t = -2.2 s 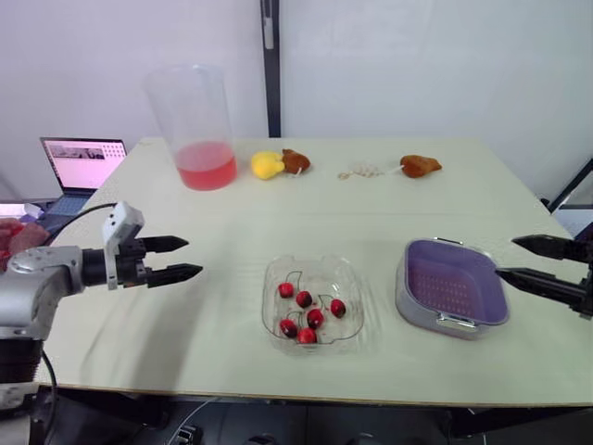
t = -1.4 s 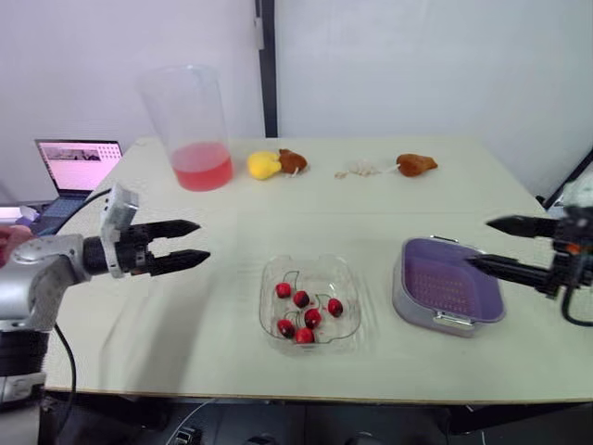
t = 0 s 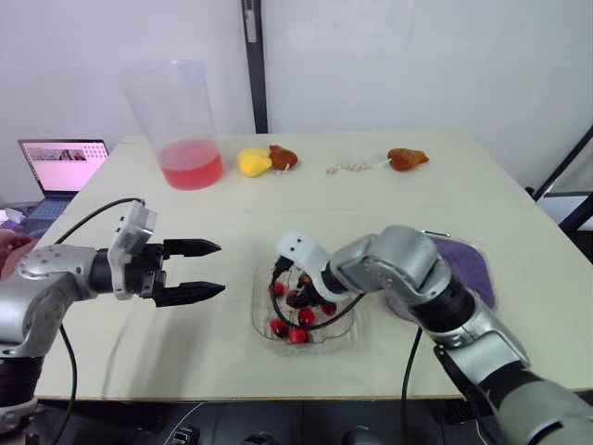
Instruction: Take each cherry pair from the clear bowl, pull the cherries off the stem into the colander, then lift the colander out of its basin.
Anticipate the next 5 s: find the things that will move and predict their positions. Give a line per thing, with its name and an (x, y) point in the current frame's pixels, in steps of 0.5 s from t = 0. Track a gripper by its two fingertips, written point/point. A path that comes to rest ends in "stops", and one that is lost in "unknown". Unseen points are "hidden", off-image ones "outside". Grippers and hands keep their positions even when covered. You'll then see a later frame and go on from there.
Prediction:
red cherry: (295, 299) (289, 292) (285, 264) (284, 244) (291, 247) (293, 251) (294, 251) (306, 243) (318, 235) (321, 237) (323, 239)
red cherry: (276, 289) (271, 285) (264, 260) (260, 243) (268, 250) (269, 258) (270, 260) (280, 251) (291, 243) (293, 244) (296, 246)
green forked cherry stem: (285, 276) (279, 271) (268, 243) (266, 226) (271, 236) (274, 242) (274, 243) (282, 234) (290, 225) (293, 227) (295, 228)
left gripper: (221, 248)/(225, 287) (220, 248)/(224, 287) (228, 227)/(233, 261) (255, 200)/(262, 229) (270, 218)/(276, 249) (274, 227)/(277, 242) (284, 230)/(285, 240) (293, 221)/(294, 228) (302, 212)/(302, 216) (305, 214)/(305, 218) (308, 216)/(308, 220)
right gripper: (295, 289)/(288, 302) (292, 285)/(286, 301) (289, 257)/(286, 274) (287, 237)/(282, 253) (296, 241)/(293, 256) (298, 243)/(295, 258) (300, 243)/(297, 259) (315, 227)/(309, 252) (330, 211)/(322, 246) (327, 219)/(318, 247) (325, 226)/(315, 248)

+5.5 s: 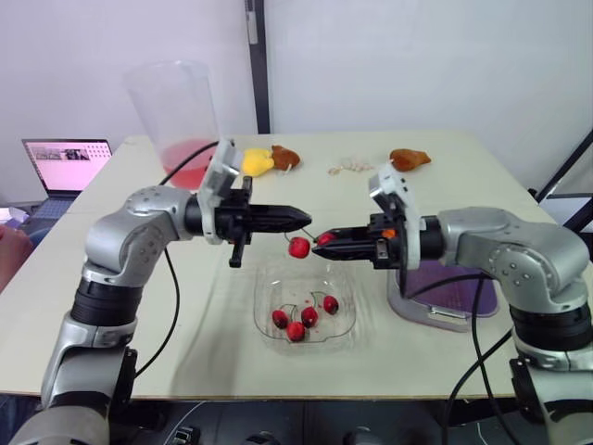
red cherry: (326, 240) (392, 252) (445, 264) (451, 274) hidden hidden hidden hidden hidden (447, 272) (448, 272)
red cherry: (298, 248) (296, 243) (295, 239) (295, 235) (298, 231) (300, 228) (300, 228) (300, 228) (318, 245) (392, 253) (423, 273)
green forked cherry stem: (297, 229) (297, 226) (296, 223) (296, 221) (300, 215) (302, 212) (302, 212) (302, 212) (304, 211) (303, 212) (299, 220)
left gripper: (311, 218)/(311, 222) (308, 214)/(308, 217) (305, 210)/(305, 214) (304, 207)/(304, 210) (308, 201)/(308, 205) (310, 197)/(310, 201) (310, 197)/(310, 201) (310, 197)/(310, 201) (309, 196)/(309, 200) (307, 198)/(307, 202) (302, 206)/(303, 210)
right gripper: (322, 234)/(311, 249) (388, 247)/(378, 260) (439, 248)/(429, 265) (428, 206)/(419, 245) (346, 202)/(331, 247) (294, 207)/(279, 246) (289, 219)/(282, 242) (291, 221)/(285, 238) (313, 238)/(305, 254) (390, 245)/(381, 261) (431, 242)/(422, 270)

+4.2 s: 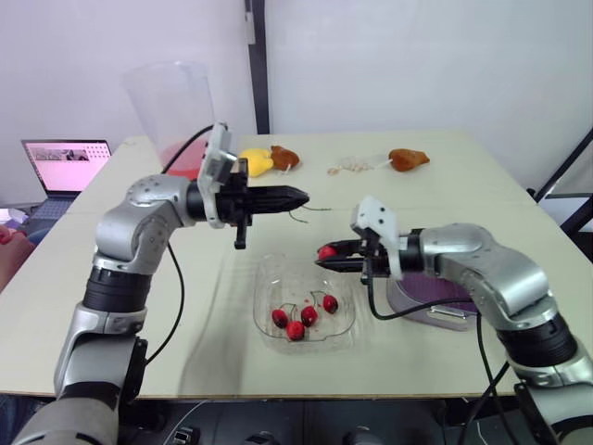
red cherry: (327, 254) (435, 252) (414, 287) (414, 290) (414, 292) (412, 291) (410, 290) hidden hidden hidden hidden
red cherry: (330, 304) (330, 304) (330, 304) (333, 304) (333, 304) (331, 304) (330, 303) (325, 299) (317, 295) (311, 296) (302, 289)
red cherry: (309, 316) (309, 316) (309, 316) (311, 316) (311, 316) (309, 316) (309, 316) (308, 315) (308, 314) (307, 314) (293, 301)
green forked cherry stem: (305, 210) (302, 213) (297, 224) (213, 272) (206, 321) stops
green forked cherry stem: (317, 297) (317, 297) (317, 297) (320, 297) (320, 297) (318, 297) (317, 297) (313, 296) (306, 294) (301, 293) (291, 283)
left gripper: (309, 196)/(309, 199) (306, 199)/(306, 203) (300, 210)/(301, 214) (215, 260)/(215, 262) (197, 304)/(197, 307) (219, 248)/(226, 276) (228, 240)/(236, 281) (230, 249)/(237, 292) (231, 248)/(239, 291) (231, 245)/(238, 290) (231, 242)/(238, 285)
right gripper: (323, 247)/(315, 262) (434, 244)/(424, 260) (429, 240)/(420, 276) (312, 218)/(320, 266) (299, 224)/(302, 269) (303, 240)/(301, 286) (307, 268)/(302, 311) (308, 286)/(303, 323) (308, 292)/(301, 322) (306, 295)/(302, 319) (294, 288)/(289, 308)

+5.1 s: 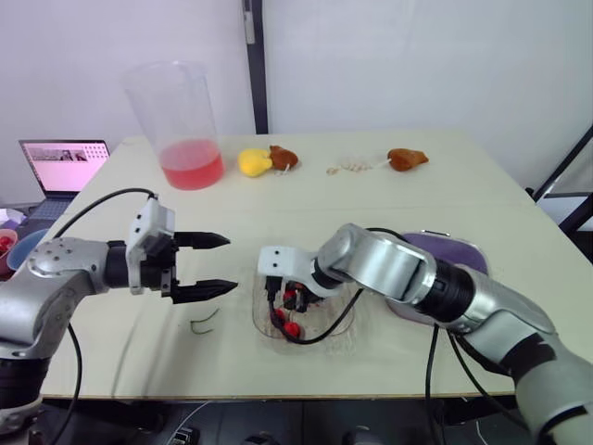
red cherry: hidden hidden hidden hidden hidden (406, 278) (405, 275) hidden hidden (399, 266) (397, 265)
red cherry: (299, 286) (309, 287) (307, 287) (307, 287) (303, 281) (299, 230) (305, 165) (292, 171) (288, 171) (288, 173) (298, 205)
red cherry: (290, 298) (288, 299) (288, 299) (288, 301) (282, 298) (272, 254) (277, 185) (269, 193) (265, 197) (263, 196) (270, 221)
green forked cherry stem: (289, 280) (295, 282) (293, 281) (293, 281) (288, 275) (281, 225) (289, 152) (278, 162) (273, 164) (273, 164) (284, 192)
left gripper: (231, 241)/(238, 284) (236, 241)/(244, 284) (239, 238)/(248, 280) (240, 238)/(249, 280) (240, 231)/(250, 272) (241, 190)/(255, 222) (249, 130)/(263, 146) (273, 144)/(283, 158) (282, 147)/(284, 151) (284, 148)/(285, 152) (298, 180)/(300, 184)
right gripper: (291, 286)/(285, 305) (298, 270)/(284, 307) (300, 273)/(290, 308) (304, 278)/(295, 305) (305, 273)/(298, 292) (301, 222)/(292, 240) (307, 155)/(295, 172) (291, 158)/(282, 176) (286, 158)/(277, 175) (314, 154)/(284, 201) (302, 190)/(289, 221)

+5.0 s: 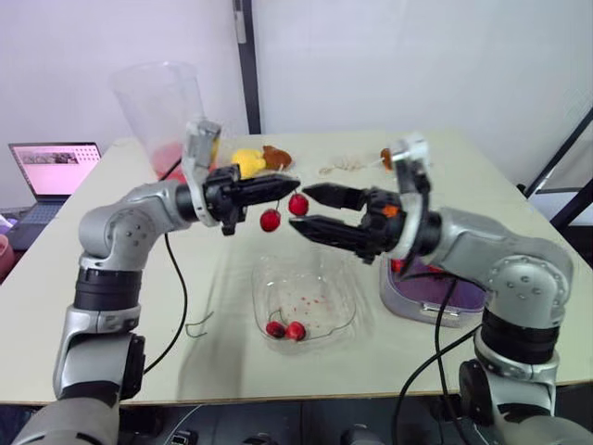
red cherry: (436, 267) hidden hidden hidden (451, 276) hidden (449, 277) (452, 277) hidden hidden hidden
red cherry: (397, 265) (399, 263) (400, 262) hidden (412, 261) (414, 263) (417, 264) (423, 267) hidden hidden hidden
red cherry: (298, 205) (302, 222) (304, 222) (313, 236) (381, 237) (441, 270) (417, 293) (418, 297) stops
red cherry: (270, 221) (272, 235) (274, 236) (278, 242) (280, 236) (278, 239) (274, 243) (293, 235) (296, 233) stops
green forked cherry stem: (284, 192) (288, 209) (290, 209) (297, 216) (298, 212) (296, 215) (293, 218) (310, 209) (313, 209) stops
left gripper: (298, 180)/(300, 184) (305, 198)/(306, 203) (307, 199)/(308, 203) (311, 207)/(312, 210) (312, 200)/(313, 204) (309, 205)/(309, 209) (305, 208)/(306, 211) (322, 197)/(323, 200) (325, 196)/(326, 200) stops
right gripper: (302, 190)/(289, 221) (302, 208)/(284, 235) (305, 214)/(289, 230) (315, 228)/(299, 244) (383, 230)/(368, 245) (442, 261)/(431, 278) (435, 229)/(426, 263) (321, 218)/(309, 247) (313, 220)/(299, 243) (306, 221)/(288, 240) (301, 228)/(281, 244)

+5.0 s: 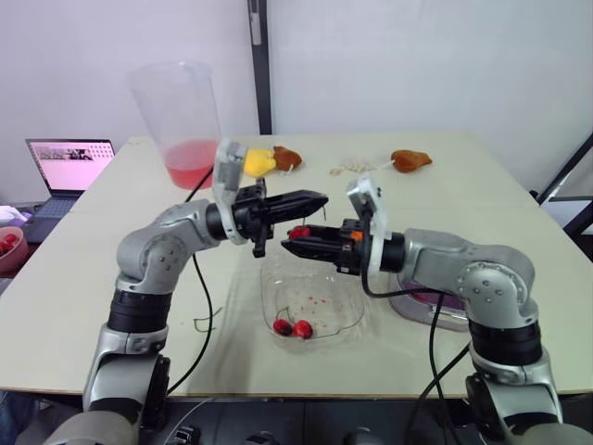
red cherry: hidden hidden (458, 281) hidden (455, 280) (454, 279) (450, 276) (448, 276) hidden (446, 274) (445, 274)
red cherry: (299, 235) (319, 247) (406, 252) (443, 287) (439, 292) (438, 289) (433, 285) (431, 283) hidden hidden hidden
red cherry: (302, 330) (302, 330) (302, 330) (302, 330) (302, 330) (302, 330) (300, 330) (299, 331) (296, 331) (295, 330) (293, 313)
green forked cherry stem: (315, 211) (310, 210) (291, 211) (267, 227) (227, 254) (193, 324) (185, 325) stops
green forked cherry stem: (284, 312) (284, 312) (284, 312) (284, 312) (284, 312) (284, 313) (283, 313) (282, 313) (278, 314) (275, 319) (271, 322)
clear plastic bowl: (311, 299) (311, 299) (311, 299) (311, 299) (311, 299) (311, 299) (310, 300) (309, 300) (304, 302) (302, 305) (300, 308)
left gripper: (327, 196)/(328, 199) (325, 192)/(326, 196) (305, 194)/(306, 198) (280, 211)/(281, 215) (240, 239)/(241, 242) (203, 304)/(206, 308) (178, 282)/(195, 296) (209, 273)/(214, 313) (210, 294)/(217, 340) (215, 288)/(221, 335) (219, 284)/(225, 330)
right gripper: (300, 227)/(281, 243) (320, 240)/(302, 257) (406, 243)/(391, 262) (425, 252)/(420, 279) (368, 196)/(376, 237) (340, 201)/(349, 244) (348, 207)/(355, 253) (313, 252)/(310, 290) (303, 291)/(295, 327) (296, 305)/(289, 337) (300, 305)/(292, 325)

